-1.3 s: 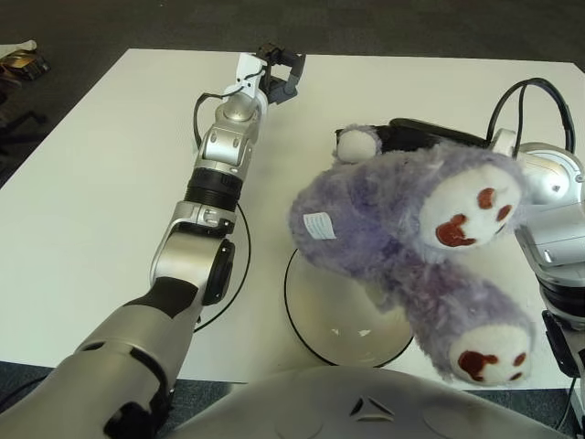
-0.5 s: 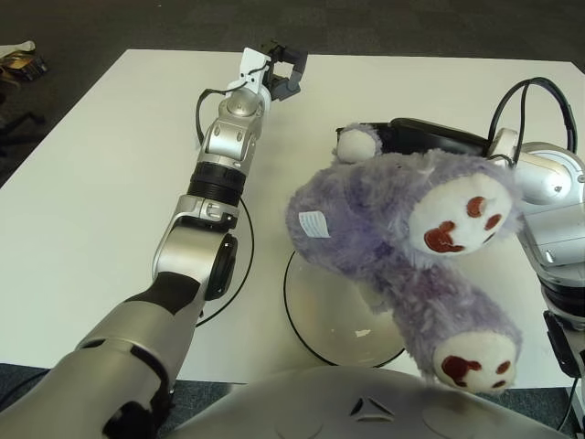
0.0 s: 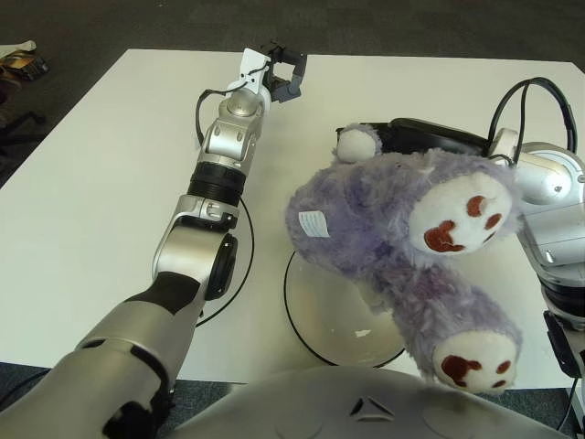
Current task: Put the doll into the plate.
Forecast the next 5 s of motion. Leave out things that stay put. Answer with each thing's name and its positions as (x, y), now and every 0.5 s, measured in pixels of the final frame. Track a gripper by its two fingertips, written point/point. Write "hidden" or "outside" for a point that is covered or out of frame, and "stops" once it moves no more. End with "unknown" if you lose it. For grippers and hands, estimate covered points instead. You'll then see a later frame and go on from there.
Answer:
purple plush rabbit doll: (397, 238) (399, 219) (400, 200) (402, 181) (399, 175) (398, 174) (398, 174) (397, 173) (393, 173) (398, 152) (402, 134)
right gripper: (388, 218)/(346, 184) (388, 217)/(346, 183) (388, 216)/(347, 182) (388, 215)/(347, 181) (385, 211)/(344, 177) (383, 210)/(342, 177) (383, 210)/(342, 177) (382, 209)/(341, 176) (378, 209)/(337, 176) (387, 175)/(351, 135) (410, 140)/(380, 88)

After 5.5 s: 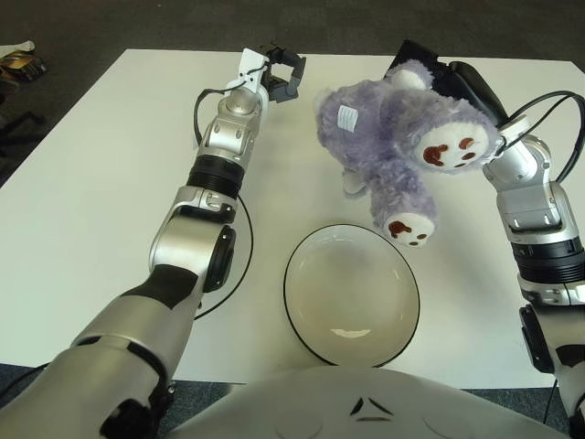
purple plush rabbit doll: (396, 141) (399, 136) (399, 139) (402, 148) (405, 159) (406, 181) (407, 202) (406, 213) (404, 222) (399, 222) (399, 205)
left gripper: (303, 58)/(298, 62) (303, 55)/(296, 60) (302, 54)/(295, 59) (301, 55)/(295, 60) (300, 56)/(294, 61) (299, 57)/(294, 61) (299, 57)/(294, 62) (300, 58)/(295, 62) (302, 59)/(296, 62) (305, 54)/(299, 56) (312, 37)/(305, 38)
right gripper: (409, 142)/(378, 95) (411, 138)/(382, 91) (412, 140)/(385, 91) (414, 148)/(384, 100) (415, 158)/(383, 111) (412, 175)/(378, 131) (409, 191)/(372, 151) (406, 196)/(370, 157) (403, 198)/(368, 161) (403, 197)/(366, 156) (412, 192)/(361, 130)

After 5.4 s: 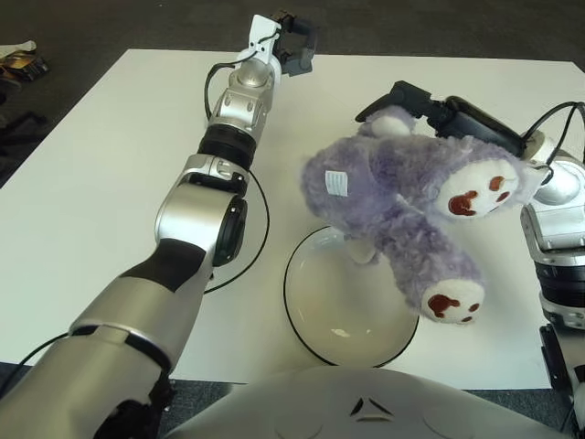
purple plush rabbit doll: (399, 202) (386, 228) (374, 248) stops
left gripper: (314, 29)/(308, 28) (312, 24)/(306, 26) (311, 19)/(304, 22) (314, 15)/(307, 16) (316, 15)/(309, 16) (316, 16)/(310, 17) (315, 18)/(308, 18) (315, 15)/(309, 15) (314, 11)/(308, 11) (314, 7)/(307, 7) (314, 6)/(308, 5)
right gripper: (424, 195)/(356, 120) (433, 203)/(355, 128) (440, 205)/(355, 132) (439, 187)/(361, 120) (437, 177)/(367, 113) (433, 170)/(376, 109) (425, 178)/(379, 114) (422, 197)/(367, 130) (423, 208)/(361, 140) (422, 216)/(356, 147) (423, 226)/(350, 160)

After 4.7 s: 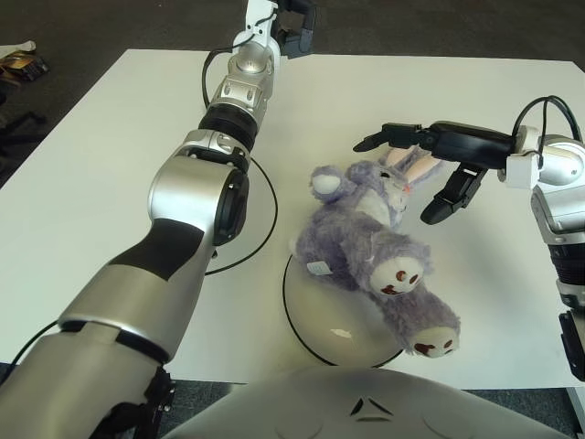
purple plush rabbit doll: (371, 247) (371, 247) (371, 248) (372, 249) (373, 248) (373, 235) (371, 231) (370, 230) (370, 229) (375, 235) (381, 232)
white plate with dark rim: (351, 296) (351, 296) (351, 297) (350, 299) (350, 301) (351, 301) (351, 301) (351, 301) (346, 299) (346, 304) (344, 307)
right gripper: (421, 219)/(353, 150) (423, 227)/(349, 162) (421, 233)/(345, 167) (416, 241)/(340, 174) (410, 246)/(334, 180) (400, 240)/(331, 179) (388, 232)/(335, 184) (382, 229)/(344, 187) (380, 228)/(350, 187) (385, 233)/(352, 193) (390, 231)/(354, 191)

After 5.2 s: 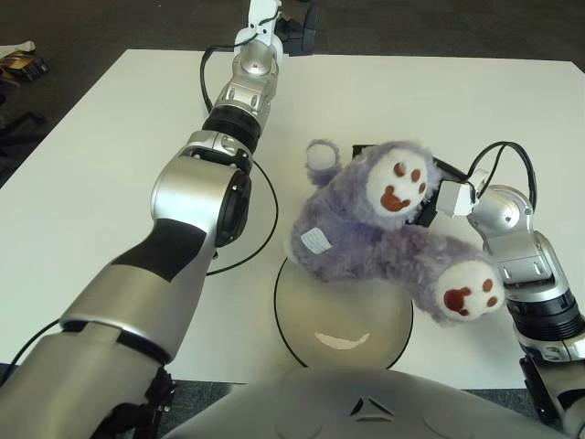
purple plush rabbit doll: (384, 229) (400, 211) (406, 223) (401, 257) (401, 265) (406, 260) (409, 257) (386, 254) (340, 251) (329, 254) (331, 254)
left gripper: (314, 5)/(305, 0) (314, 6)/(305, 0) (312, 6)/(305, 0) (312, 8)/(305, 0) (313, 11)/(305, 1) (312, 11)/(305, 1) (312, 12)/(304, 1) (310, 12)/(303, 2) (307, 10)/(301, 3) (306, 7)/(300, 2) (302, 4)/(295, 1)
right gripper: (392, 228)/(356, 187) (393, 213)/(355, 175) (385, 219)/(347, 182) (371, 239)/(335, 203) (368, 244)/(334, 207) (372, 241)/(336, 205) (374, 240)/(337, 205) (379, 239)/(339, 194) (389, 236)/(342, 171) (385, 227)/(333, 161) (392, 225)/(337, 157)

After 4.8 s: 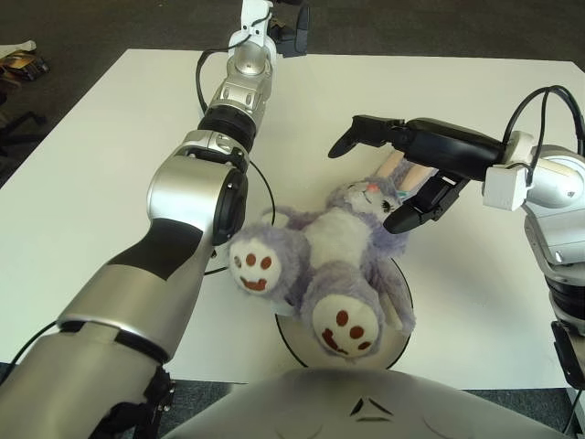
left gripper: (305, 5)/(299, 1) (296, 1)/(290, 0) (303, 0)/(294, 0) (303, 0)/(293, 0) (283, 0)/(273, 0) (264, 0)/(253, 0) (253, 0)/(243, 0) (250, 7)/(246, 1) (251, 36)/(250, 29) (250, 59)/(251, 51) (249, 78)/(250, 69)
right gripper: (384, 226)/(329, 156) (404, 224)/(348, 158) (454, 184)/(393, 123) (460, 136)/(393, 85) (453, 104)/(405, 48) (442, 94)/(416, 34) (435, 91)/(422, 34) (433, 79)/(434, 54) (433, 74)/(435, 67) (438, 85)/(438, 83) (443, 99)/(443, 99)

